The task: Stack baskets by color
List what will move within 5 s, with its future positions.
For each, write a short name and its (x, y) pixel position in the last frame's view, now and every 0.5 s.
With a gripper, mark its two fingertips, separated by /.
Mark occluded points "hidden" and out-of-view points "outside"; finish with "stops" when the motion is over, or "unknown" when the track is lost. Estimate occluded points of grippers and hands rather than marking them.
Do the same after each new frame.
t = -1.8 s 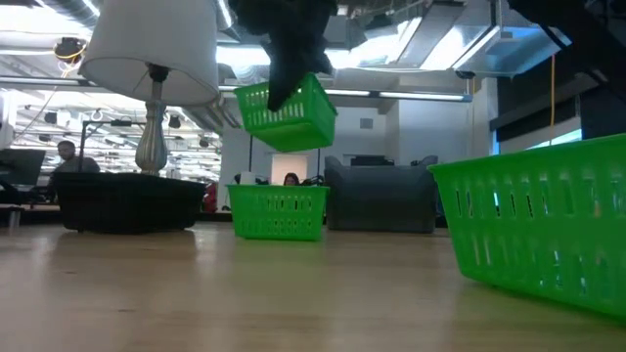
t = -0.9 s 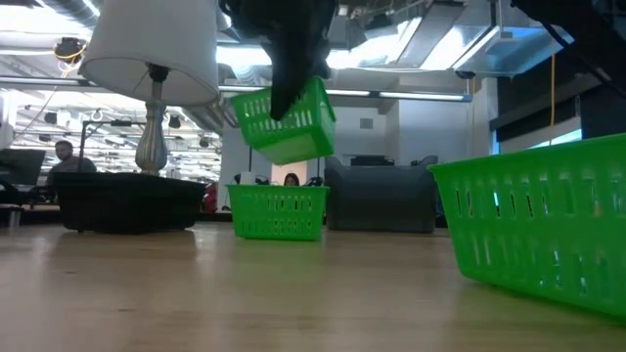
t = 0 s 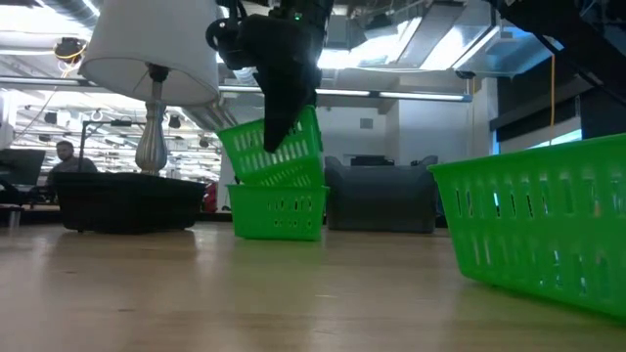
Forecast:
green plastic basket: (274, 154) (275, 154) (279, 200) stops
robot's right gripper: (269, 151)/(269, 151) (270, 152)/(270, 152) (272, 167)/(273, 167) (283, 134)/(283, 136) (327, 47)/(324, 51) outside outside outside outside outside (520, 8)/(506, 18)

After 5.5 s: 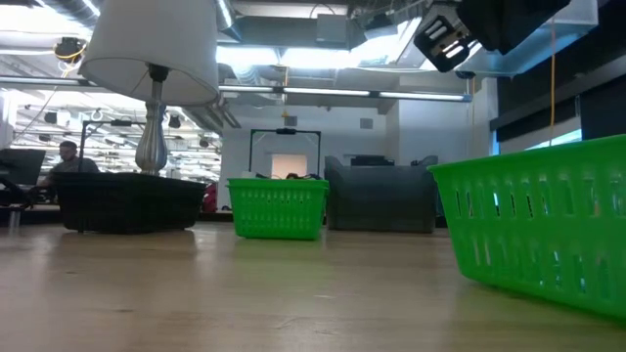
green plastic basket: (278, 205) (278, 205) (278, 205) (278, 205) (278, 205) (278, 205) (278, 205) (291, 204) (296, 205) stops
green plastic basket: (278, 212) (278, 212) (278, 212) (278, 212) (278, 212) (278, 212) (278, 212) (291, 211) (296, 212) stops
green plastic basket: (556, 223) (556, 223) (556, 223) (554, 223) (546, 168) (342, 62) (286, 121) (293, 171) (296, 189) (296, 196) (296, 197)
robot's right gripper: (505, 49)/(503, 50) (502, 50)/(482, 63) (524, 124)/(492, 137) (534, 193)/(498, 203) (512, 244)/(509, 245) (330, 104)/(330, 104) (294, 142)/(294, 142) (304, 179)/(304, 179) (305, 187)/(305, 187) (286, 147)/(287, 149) (288, 132)/(288, 134)

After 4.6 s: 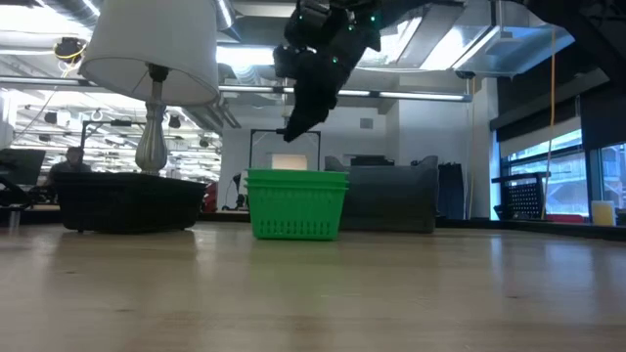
robot's right gripper: (285, 140)/(285, 142) (290, 131)/(290, 134) (294, 118)/(294, 121) (298, 117)/(298, 118) (298, 160)/(298, 160) (287, 164)/(287, 164) (282, 81)/(282, 81) outside outside outside outside

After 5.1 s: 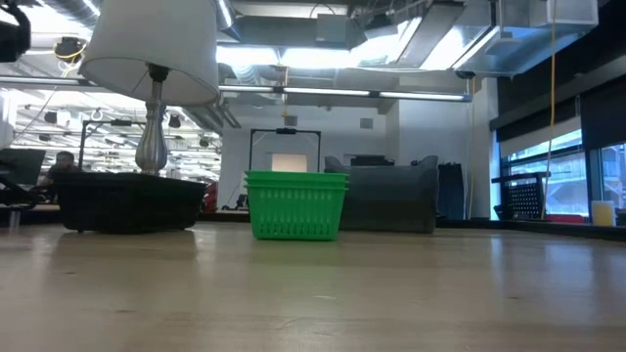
robot's left gripper: outside outside outside outside (120, 25)/(120, 25) (124, 59)/(124, 59) (124, 60)/(124, 60) (141, 70)/(141, 70) stops
robot's right gripper: outside outside outside outside outside outside (577, 27)/(577, 27) (578, 33)/(575, 34) stops

